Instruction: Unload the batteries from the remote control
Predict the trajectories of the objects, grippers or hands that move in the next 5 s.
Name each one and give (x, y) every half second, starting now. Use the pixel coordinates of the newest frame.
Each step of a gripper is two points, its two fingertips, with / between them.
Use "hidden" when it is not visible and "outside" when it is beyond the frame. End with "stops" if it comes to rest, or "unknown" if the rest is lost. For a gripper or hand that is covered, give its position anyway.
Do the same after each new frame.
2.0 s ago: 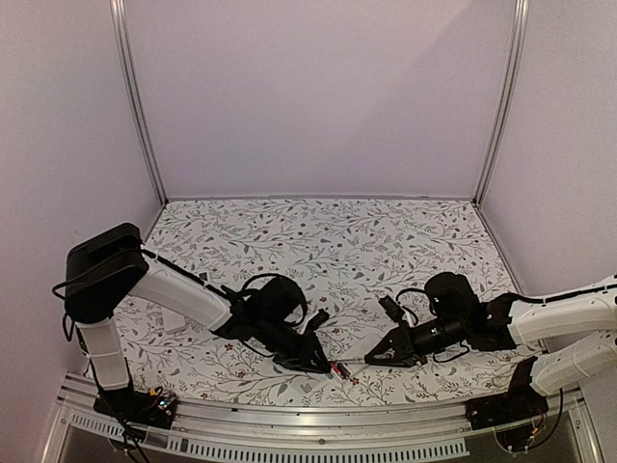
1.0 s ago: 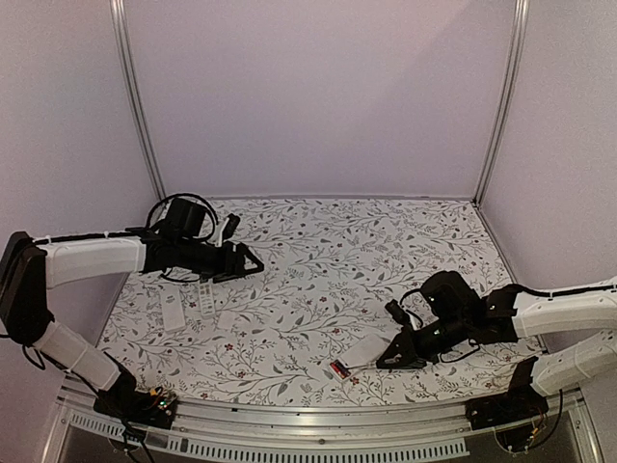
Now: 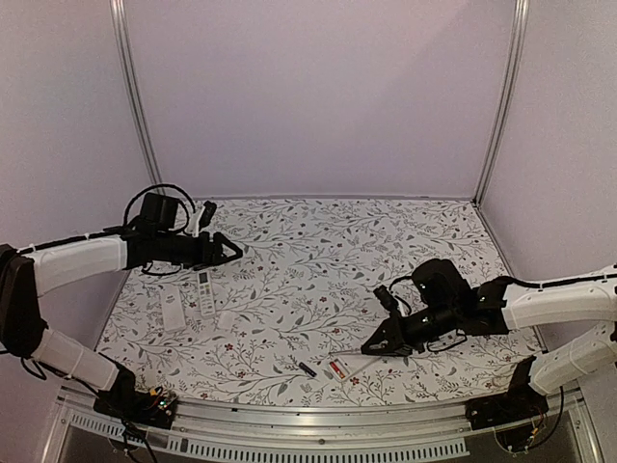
wide white remote control: (359, 357) (359, 357) (358, 361) (349, 359) (341, 357) stops
red battery: (337, 370) (337, 370) (334, 368) (327, 357) (321, 346) (317, 340) (317, 340) (312, 319) (319, 303) (324, 290) (328, 281)
thin clear-handled screwdriver: (358, 350) (372, 360) (363, 358) (359, 350) (355, 341) (353, 337) (354, 339) (340, 338) (346, 325) (362, 308) (374, 311)
robot's left gripper: (227, 258)/(242, 254) (280, 312)/(294, 311) (299, 339)/(313, 337) (297, 331)/(310, 328) (306, 333)/(314, 332) (308, 336)/(312, 336) (310, 336)/(311, 336) (311, 336)/(312, 336) (288, 300)/(301, 299) (215, 233)/(236, 227) (170, 239)/(193, 230)
robot's right gripper: (364, 351)/(366, 352) (378, 360)/(380, 360) (367, 358)/(369, 357) (353, 341)/(356, 340) (352, 339)/(354, 339) (350, 339)/(352, 339) (350, 342)/(352, 342) (342, 339)/(344, 340) (347, 331)/(349, 332) (372, 303)/(375, 303) (379, 314)/(382, 314)

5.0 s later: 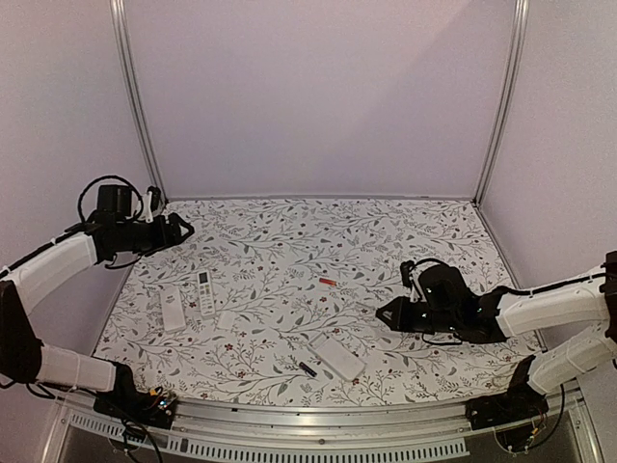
red battery: (328, 282) (331, 274) (333, 269) (334, 266) stops
thin clear-handled screwdriver: (374, 310) (366, 331) (359, 335) stops
slim white remote control: (206, 293) (206, 293) (206, 293) (206, 293) (206, 293) (205, 294) (201, 294) (202, 285) (207, 260) (240, 221) (271, 214)
robot's left gripper: (171, 239)/(194, 230) (165, 238)/(189, 229) (166, 242)/(189, 233) (183, 276)/(208, 267) (192, 299)/(216, 292) (196, 296)/(212, 292) (192, 296)/(208, 293) (196, 295)/(208, 292) (200, 266)/(211, 262) (243, 220)/(248, 219) (273, 212)/(274, 214)
robot's right gripper: (379, 312)/(382, 313) (375, 323)/(387, 325) (372, 319)/(396, 323) (382, 274)/(412, 280) (388, 267)/(419, 273) (386, 270)/(418, 277) (385, 272)/(417, 278) (385, 272)/(417, 279) (384, 269)/(415, 275) (340, 249)/(362, 245) (288, 261)/(304, 249)

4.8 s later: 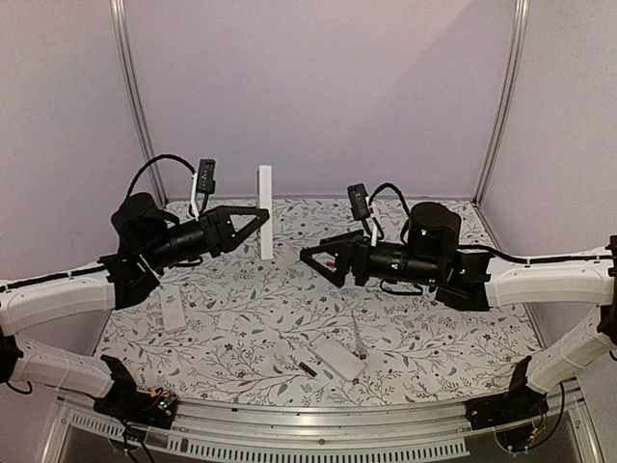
slim white remote control: (265, 212) (283, 217) (293, 220) (294, 222) (307, 231) (313, 269) (308, 282) (306, 285) (303, 290) (299, 296) (276, 299)
robot's left gripper: (265, 212)/(267, 213) (285, 217)/(285, 220) (295, 220)/(295, 223) (296, 221)/(296, 225) (273, 208)/(278, 211) (272, 225)/(289, 218) (284, 255)/(300, 246) (291, 264)/(299, 259) (294, 269)/(299, 266) (287, 278)/(291, 276) (253, 277)/(255, 274)
robot's right gripper: (300, 256)/(319, 245) (277, 266)/(288, 253) (277, 263)/(281, 254) (281, 263)/(283, 257) (296, 267)/(302, 262) (315, 303)/(325, 296) (312, 314)/(322, 306) (313, 318)/(323, 309) (314, 319)/(324, 309) (306, 322)/(329, 302) (335, 297)/(365, 284)

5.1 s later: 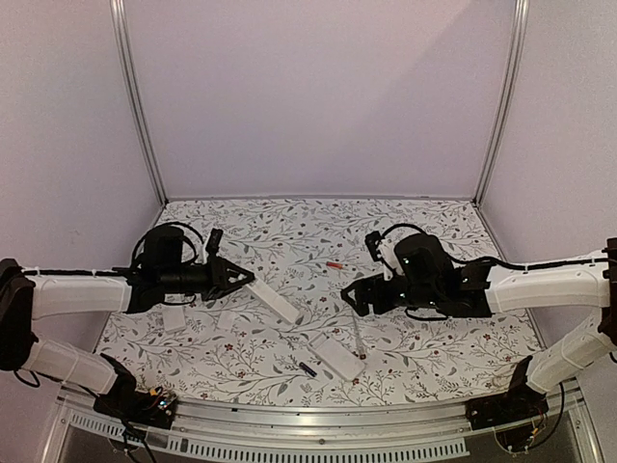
slim white remote control: (272, 299) (263, 297) (264, 275) (268, 261) stops
robot's left gripper: (250, 279)/(252, 276) (241, 280)/(243, 278) (237, 252)/(237, 250) (243, 245)/(242, 243) stops
robot's right gripper: (342, 294)/(373, 284) (348, 297)/(378, 295) (314, 274)/(340, 278) (283, 260)/(303, 263) (278, 266)/(294, 267) (281, 264)/(287, 265) (286, 268)/(292, 270) (284, 268)/(295, 271) (278, 260)/(290, 264) (279, 260)/(283, 261) (284, 267)/(288, 268)

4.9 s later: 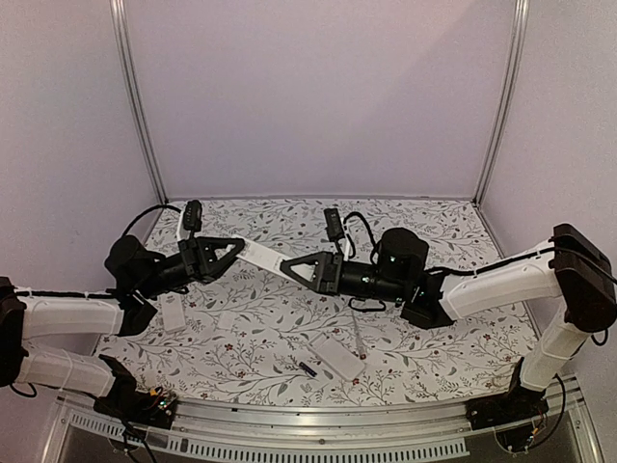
slim white remote control: (270, 259) (270, 260) (269, 261) (267, 262) (266, 264) (265, 265) (264, 267) (254, 270) (261, 286) (267, 300) (272, 312)
robot's left gripper: (244, 243)/(242, 241) (244, 244)/(243, 242) (243, 244)/(242, 242) (238, 246)/(238, 244) (237, 249)/(237, 247) (236, 251)/(236, 248) (235, 253)/(235, 250) (227, 258)/(228, 255) (240, 275)/(242, 273) (251, 280)/(254, 278) (256, 296)/(258, 294)
robot's right gripper: (284, 265)/(287, 267) (291, 268)/(295, 270) (295, 270)/(300, 272) (298, 273)/(300, 275) (297, 275)/(300, 277) (300, 277)/(304, 280) (303, 277)/(303, 277) (316, 281)/(318, 282) (334, 275)/(351, 277) (347, 289)/(371, 291) (355, 306)/(378, 309)

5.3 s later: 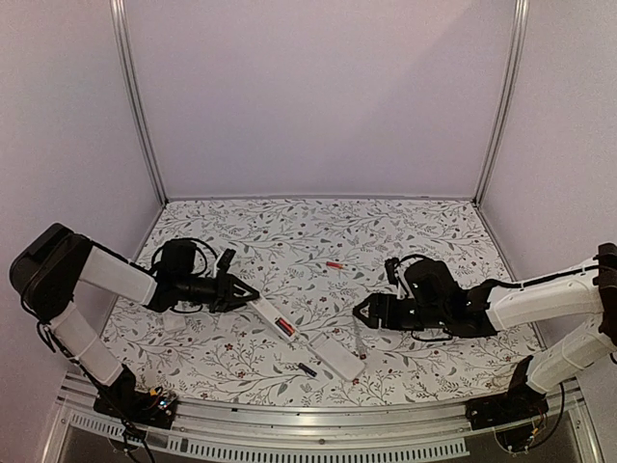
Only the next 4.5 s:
thin clear-handled screwdriver: (359, 335) (359, 335) (359, 335) (359, 335) (359, 335) (359, 335) (359, 334) (359, 333) (351, 309) (317, 276)
robot's left gripper: (255, 299)/(258, 295) (249, 304)/(259, 297) (248, 304)/(265, 298) (237, 289)/(260, 284) (183, 191)/(207, 186) (180, 192)/(204, 189) (179, 192)/(204, 189) (180, 197)/(205, 194) (202, 201)/(221, 201) (257, 228)/(262, 234)
robot's right gripper: (355, 310)/(379, 313) (354, 322)/(378, 324) (356, 324)/(380, 325) (356, 326)/(381, 327) (352, 332)/(373, 332) (355, 342)/(370, 341) (356, 343)/(367, 342) (358, 341)/(362, 341) (355, 319)/(358, 318) (320, 287)/(324, 286)

